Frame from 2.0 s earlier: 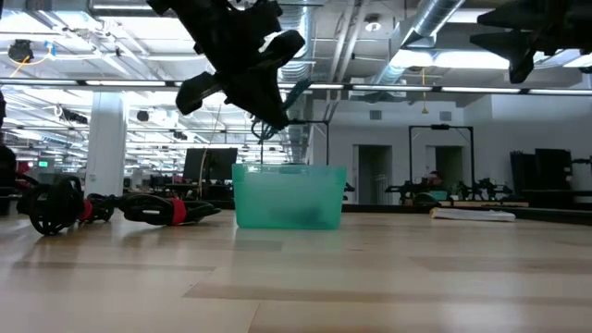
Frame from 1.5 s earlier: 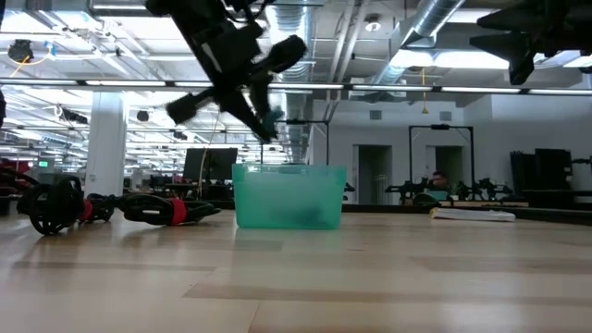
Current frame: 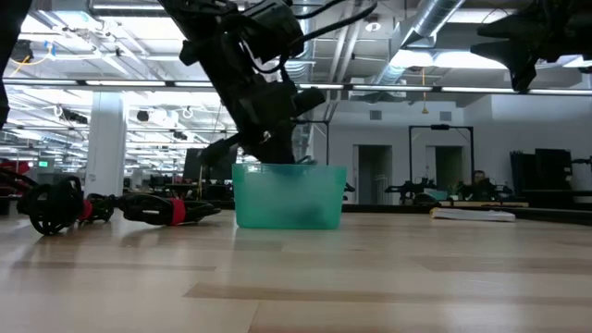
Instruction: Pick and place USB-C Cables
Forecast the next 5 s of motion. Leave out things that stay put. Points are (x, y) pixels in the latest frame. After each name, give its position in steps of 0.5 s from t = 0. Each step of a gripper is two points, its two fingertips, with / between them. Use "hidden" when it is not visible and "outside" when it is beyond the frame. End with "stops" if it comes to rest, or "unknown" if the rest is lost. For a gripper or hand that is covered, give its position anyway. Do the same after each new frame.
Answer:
coiled cable with teal strap: (288, 180) (289, 190) (296, 208) stops
robot's left gripper: (292, 181)/(292, 181) (288, 185)/(286, 186) (295, 178)/(281, 187) (305, 131)/(288, 142) (233, 64)/(217, 58) (162, 81)/(150, 64) (140, 145)/(132, 133) (147, 114)/(139, 100) (138, 108)/(129, 97) (126, 103)/(116, 90) (124, 93)/(114, 79)
robot's right gripper: (476, 34)/(470, 52) (476, 34)/(470, 52) (476, 34)/(470, 52) (476, 34)/(470, 53) (476, 35)/(470, 54) (476, 47)/(471, 66) (470, 65)/(469, 83) (423, 74)/(425, 93) (334, 30)/(335, 50) (216, 40)/(222, 53) (136, 120)/(148, 119)

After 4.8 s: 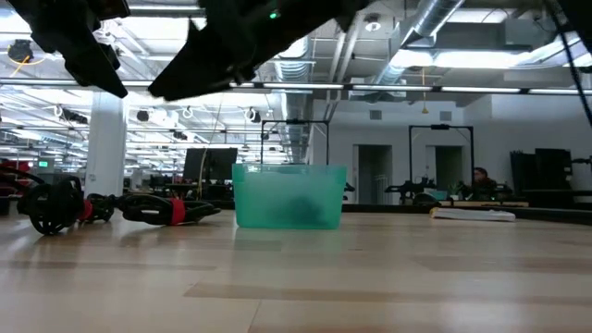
coiled cable with teal strap: (297, 209) (297, 209) (297, 209) (329, 211) stops
black cable with red strap: (169, 209) (169, 209) (187, 210) (196, 209) (237, 77) hidden hidden (266, 2) (262, 1) stops
translucent green plastic bin: (289, 196) (289, 196) (289, 196) (323, 197) stops
robot's left gripper: (124, 94)/(114, 80) (123, 94)/(114, 79) (125, 95)/(117, 83) (127, 95)/(119, 83) (134, 83)/(130, 73) (159, 2)/outside outside outside outside outside outside
robot's right gripper: (152, 88)/(166, 95) (119, 183)/(132, 172) (150, 217)/(160, 203) (148, 202)/(149, 201) (196, 60)/(197, 60) outside outside outside outside outside outside

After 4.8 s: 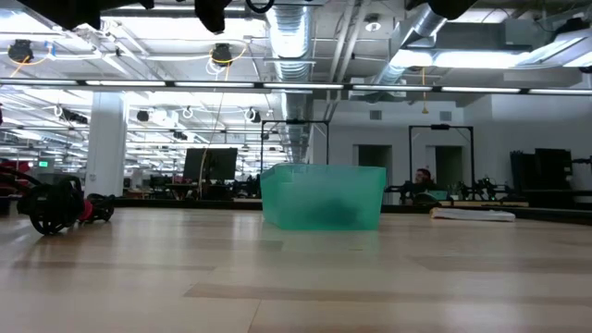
coiled cable with teal strap: (329, 211) (329, 211) (329, 211) (329, 211) (329, 211) (319, 211) (308, 211) (300, 211) stops
black cable with red strap: (260, 1) (260, 1) (261, 2) (263, 4) (266, 6) (266, 13) (265, 20) (264, 30) (263, 52) (264, 72) (272, 84)
translucent green plastic bin: (323, 197) (323, 197) (323, 197) (323, 197) (323, 197) (312, 197) (301, 196) (292, 196) stops
robot's left gripper: outside outside outside outside outside (281, 0)/outside (280, 18)/(280, 13) (279, 38)/(279, 33) (279, 62)/(280, 58) (273, 83)/(275, 80) (271, 77)/(273, 76)
robot's right gripper: outside outside outside outside outside (369, 81)/(377, 87) (375, 188)/(385, 187) (354, 152)/(364, 155) (368, 37)/(376, 49) (377, 12)/(382, 26) outside

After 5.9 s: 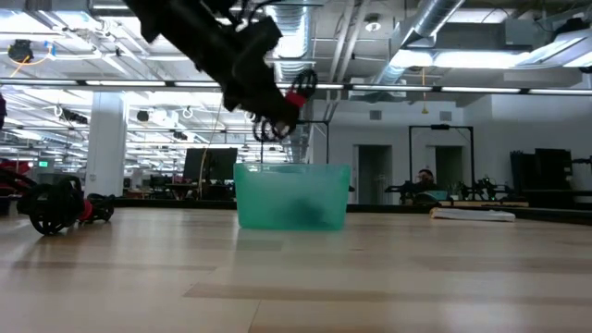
black cable with red strap: (286, 105) (304, 101) (297, 112) (291, 116) (287, 117) (283, 118) (285, 127) (289, 139) (293, 148) (300, 174) (303, 190)
robot's left gripper: (291, 122)/(293, 121) (310, 118)/(308, 120) (300, 127)/(295, 131) (290, 139)/(285, 143) (292, 123)/(291, 126) (289, 125)/(292, 125) (279, 127)/(284, 126) (285, 128)/(290, 126) (297, 164)/(303, 163) (297, 167)/(307, 163) (294, 167)/(315, 159)

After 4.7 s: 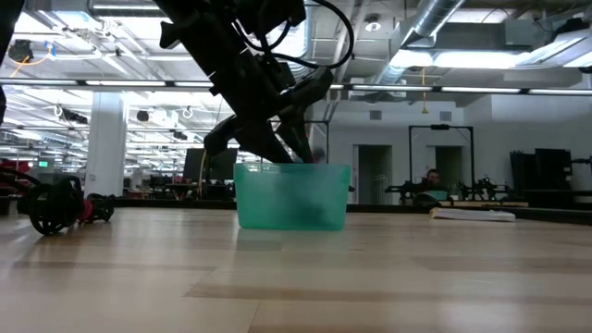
robot's left gripper: (296, 167)/(309, 162) (306, 160)/(331, 149) (294, 97)/(312, 82) (180, 64)/(184, 47) (107, 128)/(92, 108) (75, 113)/(36, 87) (68, 113)/(24, 87) (62, 125)/(12, 105) (60, 126)/(4, 108) (65, 139)/(5, 131) (57, 157)/outside

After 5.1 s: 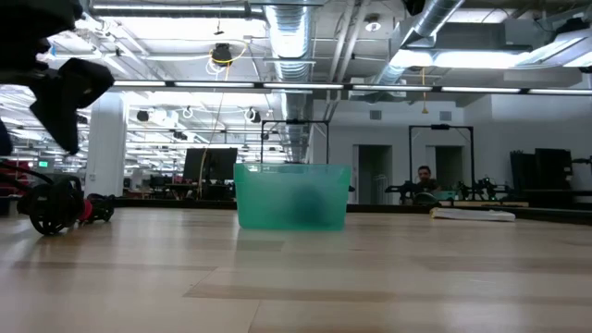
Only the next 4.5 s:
black cable with red strap: (67, 206) (67, 206) (61, 212) (56, 218) (63, 215) (87, 179) (126, 105) (166, 31) (210, 34) (246, 77)
robot's left gripper: (72, 153)/(11, 155) (86, 181)/(27, 191) (85, 206)/(28, 218) (81, 226)/(28, 241) (63, 233)/(46, 238) (109, 186)/(107, 186) (173, 33)/(172, 31) outside outside (270, 78)/(272, 76)

